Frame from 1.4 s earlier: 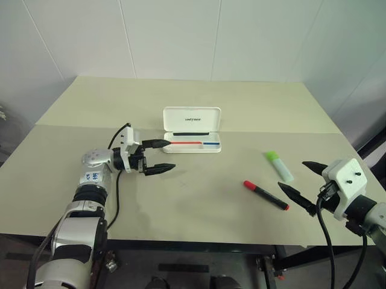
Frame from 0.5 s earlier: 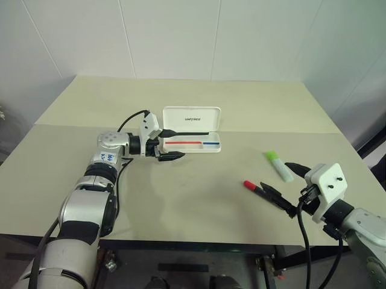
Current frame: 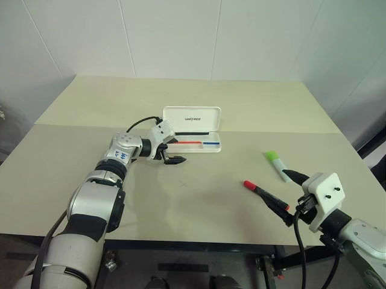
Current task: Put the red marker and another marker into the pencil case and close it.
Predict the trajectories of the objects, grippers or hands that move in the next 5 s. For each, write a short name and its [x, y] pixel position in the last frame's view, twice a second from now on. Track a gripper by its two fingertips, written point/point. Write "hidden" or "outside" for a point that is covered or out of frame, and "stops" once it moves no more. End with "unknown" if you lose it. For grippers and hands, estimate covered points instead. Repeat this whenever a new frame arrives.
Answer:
white pencil case: [192, 130] [187, 128] [181, 125] [181, 128] [182, 139] [184, 151] [188, 159] [191, 166] [193, 172] stops
left gripper: [179, 141]/[186, 159] [178, 144]/[184, 156] [178, 146]/[181, 152] [177, 150]/[179, 154] [172, 162]/[174, 166] [168, 174]/[169, 178] [171, 183]/[171, 188] [174, 190]/[174, 197] [177, 194]/[176, 207] [172, 178]/[171, 195] [167, 161]/[167, 183]
right gripper: [282, 170]/[260, 194] [282, 168]/[259, 190] [282, 166]/[259, 186] [282, 167]/[259, 187] [282, 174]/[266, 200] [282, 182]/[272, 213] [283, 181]/[277, 215] [280, 180]/[274, 213] [278, 177]/[273, 210] [276, 179]/[268, 206] [274, 181]/[263, 203]

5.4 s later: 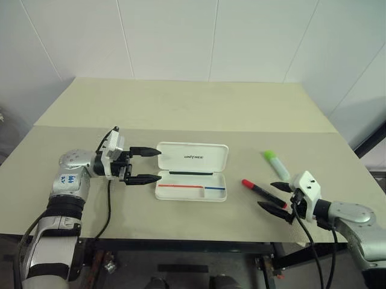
black marker with red cap: [266, 195] [266, 194] [266, 192] [254, 185] [220, 168] [201, 164] [192, 172] [189, 180] [189, 183] stops
left gripper: [162, 153]/[162, 177] [157, 150]/[157, 175] [153, 147]/[152, 173] [152, 149]/[150, 175] [152, 153]/[150, 179] [149, 155]/[148, 181] [145, 156]/[145, 182] [146, 156]/[145, 182] [153, 154]/[152, 180] [163, 150]/[161, 178] [170, 145]/[167, 173]
right gripper: [270, 184]/[257, 202] [268, 185]/[258, 198] [266, 187]/[259, 194] [252, 180]/[248, 186] [218, 163]/[215, 169] [198, 159]/[196, 166] [185, 158]/[183, 171] [188, 157]/[184, 180] [221, 157]/[213, 185] [272, 156]/[258, 173] [293, 154]/[275, 159]

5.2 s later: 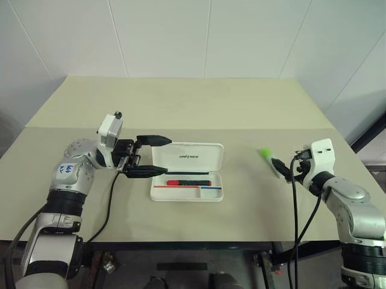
highlighter with green cap: [273, 163] [273, 163] [272, 162] [265, 152] [228, 127] [184, 174] [179, 181] [174, 188] [172, 192] [173, 192] [175, 191]
left gripper: [172, 141]/[168, 170] [162, 138]/[158, 166] [157, 140]/[153, 168] [152, 143]/[149, 170] [143, 147]/[143, 173] [136, 149]/[137, 172] [137, 150]/[138, 174] [138, 151]/[138, 176] [137, 151]/[139, 175] [131, 149]/[139, 169] [126, 147]/[140, 163]
right gripper: [292, 154]/[271, 158] [287, 163]/[266, 168] [282, 163]/[267, 167] [273, 153]/[262, 157] [236, 126]/[225, 137] [191, 170]/[184, 183] [187, 175]/[180, 189] [184, 180]/[176, 194] [185, 182]/[177, 197] [202, 175]/[194, 196] [218, 167]/[211, 194]

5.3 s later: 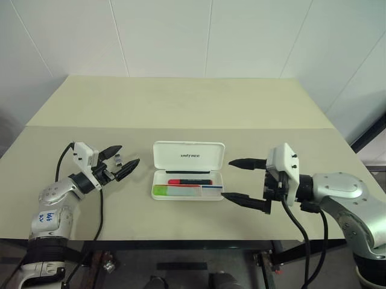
small grey pencil sharpener: [118, 160] [121, 159] [123, 159] [125, 159] [138, 142] [154, 120] [195, 140] [218, 172] [222, 190] [220, 188] [219, 190]
left gripper: [122, 146]/[140, 159] [120, 149]/[136, 157] [120, 154]/[133, 157] [121, 158]/[130, 158] [137, 140]/[143, 142] [157, 116]/[160, 122] [197, 137]/[199, 144] [220, 169]/[221, 176] [223, 187]/[224, 195] [221, 183]/[222, 192] [224, 175]/[226, 193]
right gripper: [228, 163]/[221, 193] [242, 160]/[232, 188] [251, 158]/[240, 185] [260, 157]/[249, 182] [263, 159]/[252, 186] [265, 163]/[255, 191] [269, 160]/[258, 189] [271, 160]/[259, 188] [273, 163]/[259, 188] stops

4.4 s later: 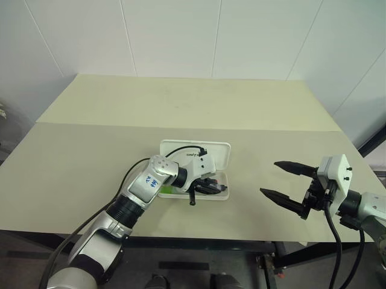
white pencil case: [194, 170] [194, 170] [194, 170] [194, 170] [194, 170] [194, 170] [194, 170] [194, 171] [194, 176] [193, 181] [193, 184]
left gripper: [220, 184]/[221, 192] [224, 176]/[225, 193] [227, 169]/[229, 193] [211, 145]/[213, 174] [166, 127]/[168, 154] [157, 127]/[158, 138] [154, 131]/[154, 133] [161, 139]/[161, 141] [170, 150]/[170, 152] [175, 162]/[174, 164] [179, 171]/[178, 173]
right gripper: [273, 163]/[259, 189] [274, 163]/[260, 189] [275, 164]/[261, 189] [274, 163]/[261, 189] [273, 161]/[260, 188] [273, 160]/[261, 188] [274, 159]/[262, 187] [275, 159]/[263, 187] [278, 159]/[265, 186] [279, 160]/[271, 190] [280, 160]/[275, 191]

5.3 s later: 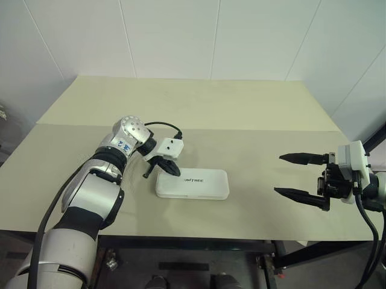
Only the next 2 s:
left gripper: [180, 173]/[179, 176] [191, 175]/[190, 178] [184, 156]/[184, 161] [163, 153]/[164, 170] [164, 146]/[165, 170]

